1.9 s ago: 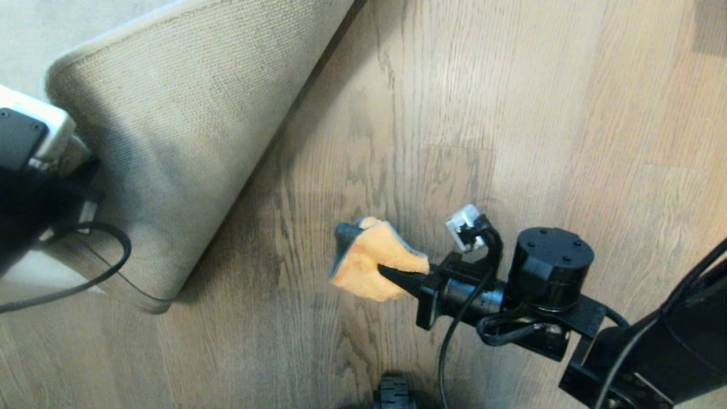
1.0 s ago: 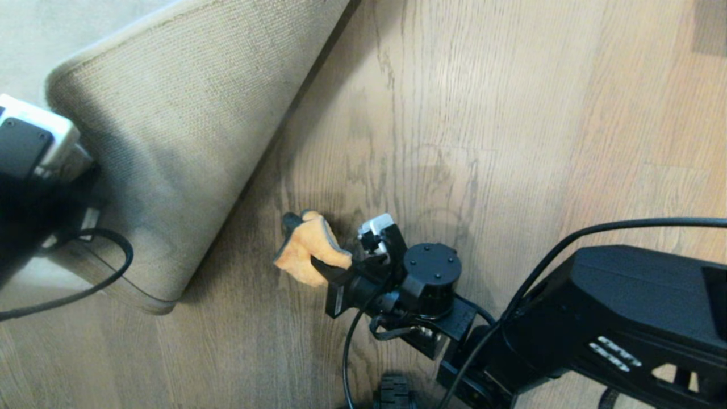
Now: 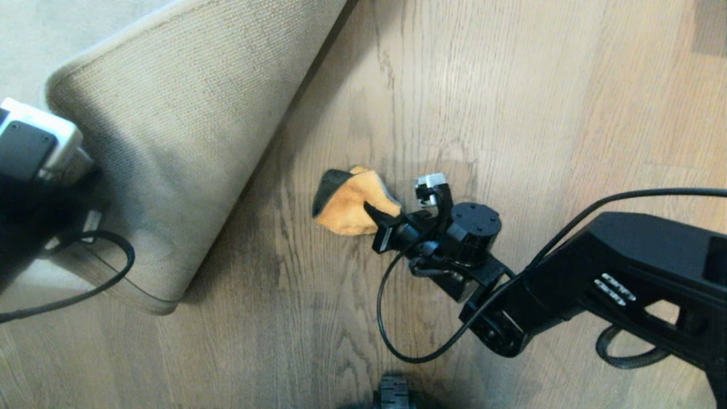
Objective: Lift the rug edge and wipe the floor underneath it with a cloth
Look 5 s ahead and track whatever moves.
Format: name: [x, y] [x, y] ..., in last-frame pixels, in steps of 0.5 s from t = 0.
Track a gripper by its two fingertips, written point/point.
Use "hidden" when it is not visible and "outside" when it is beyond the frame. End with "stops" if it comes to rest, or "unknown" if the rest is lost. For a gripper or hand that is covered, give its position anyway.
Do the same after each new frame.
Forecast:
orange and grey cloth: [354, 202] [352, 210] [347, 221] [329, 259] [310, 296] [319, 284] [350, 233] [396, 182] [395, 182] [349, 246] [343, 287]
robot's left gripper: [84, 184]/[109, 192] [84, 184]/[109, 192] [85, 182]/[109, 190] [87, 186]/[111, 194] [89, 189]/[113, 197] [90, 189]/[115, 197] [92, 189]/[116, 197] [92, 189]/[116, 197] [93, 190]/[117, 198] [93, 197]/[117, 205] [94, 198]/[118, 206]
robot's right gripper: [370, 202]/[375, 201] [393, 183]/[398, 182] [348, 232]/[355, 229] [301, 307]/[308, 302] [304, 337]/[311, 331] [321, 292]/[328, 289] [357, 241]/[363, 239] [419, 179]/[424, 180] [416, 172]/[422, 172] [351, 256]/[358, 254] [343, 310]/[349, 307]

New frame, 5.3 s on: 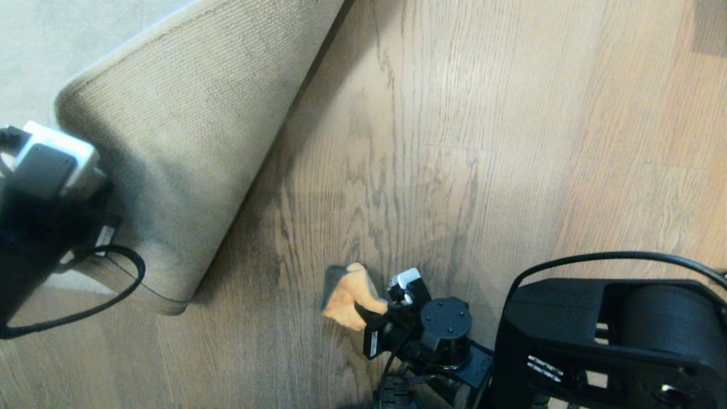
orange and grey cloth: [353, 297] [381, 257] [414, 215] [447, 204] [506, 210] [573, 221] [631, 234] [665, 279] [682, 349] [677, 366] [665, 344]
robot's right gripper: [359, 301]/[365, 298] [392, 256]/[398, 254] [429, 213]/[435, 213] [457, 208]/[463, 207] [515, 213]/[522, 212] [587, 234]/[595, 232] [654, 230]/[662, 228] [693, 285]/[703, 282] outside [715, 392]/[725, 389] [682, 344]/[693, 343]

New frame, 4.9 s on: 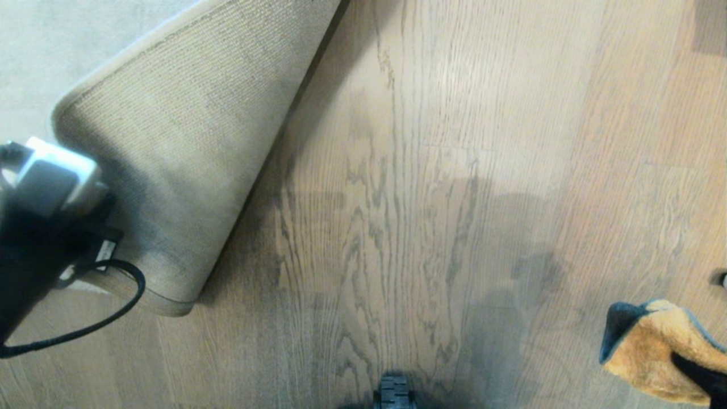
orange and grey cloth: [666, 353] [665, 291] [659, 252] [643, 238] [637, 233] stops
robot's right gripper: [683, 352]/[694, 351] [682, 287]/[693, 287] [679, 249]/[689, 249] [657, 242]/[699, 244] [644, 250]/[702, 254] [645, 258]/[710, 261] [673, 260]/[687, 260] [692, 288]/[694, 288] [700, 357]/[702, 357] [708, 372]/[710, 372] [704, 405]/[705, 405]

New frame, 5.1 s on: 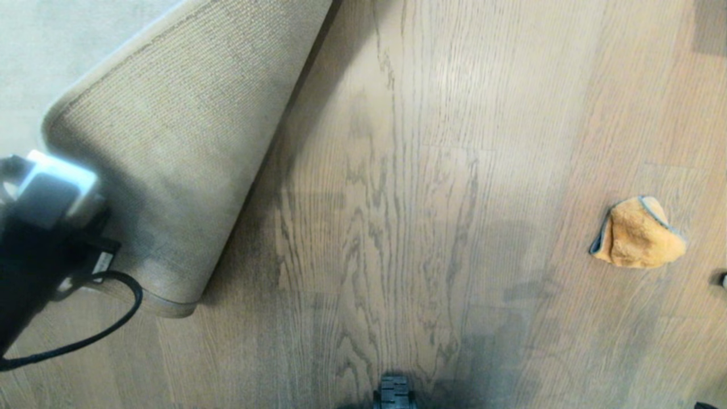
light grey rug: [143, 134] [143, 134] [143, 134] [142, 135] [142, 135] [143, 134] [146, 132] [154, 129] [172, 127] [185, 127] [188, 128]
robot's left gripper: [94, 223]/[117, 230] [94, 225]/[118, 232] [94, 225]/[117, 233] [93, 231]/[116, 238] [93, 233]/[116, 240] [90, 229]/[113, 236] [80, 215]/[105, 221] [62, 214]/[120, 228] [52, 222]/[134, 242] [71, 212]/[157, 234] [107, 188]/[189, 209]
robot's right gripper: [709, 406]/[710, 406] outside outside outside stops

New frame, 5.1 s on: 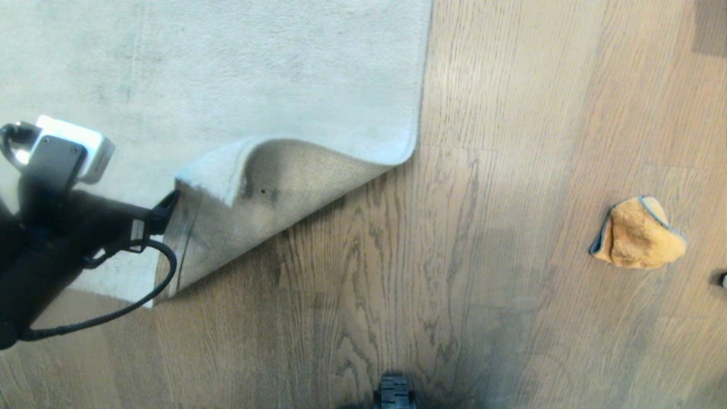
light grey rug: [189, 128] [201, 149] [206, 153] stops
robot's left gripper: [108, 184]/[190, 204] [114, 164]/[197, 185] [122, 152]/[204, 174] [143, 189]/[219, 207] [184, 224]/[253, 239] [208, 245]/[268, 251] [271, 274]/[279, 276] [347, 289]/[349, 289] [389, 296]/[390, 296] [386, 316]/[388, 317] [370, 322]/[372, 323]

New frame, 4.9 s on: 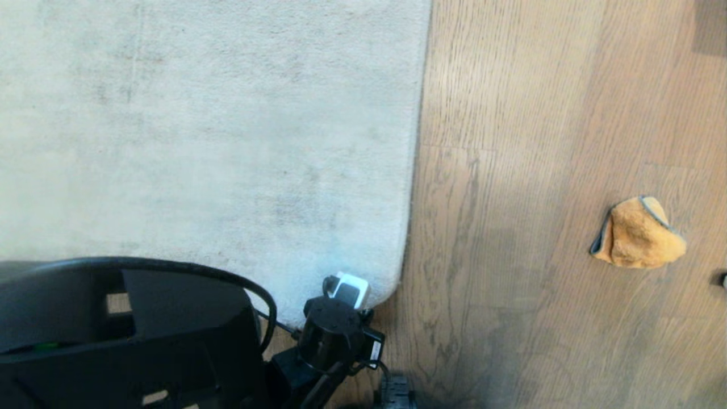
light grey rug: [207, 153] [206, 152] [204, 149] [201, 146] [198, 141] [195, 137] [193, 133] [191, 130] [189, 126] [187, 122] [186, 120]
robot's left gripper: [374, 323]/[375, 324] [353, 309]/[354, 309] [335, 292]/[336, 292] [324, 281]/[325, 281] [318, 267]/[319, 267] [307, 250]/[308, 250] [293, 238]/[295, 238] [286, 223]/[287, 224] [280, 209]/[281, 210] [278, 193]/[279, 193] [270, 172]/[272, 172]

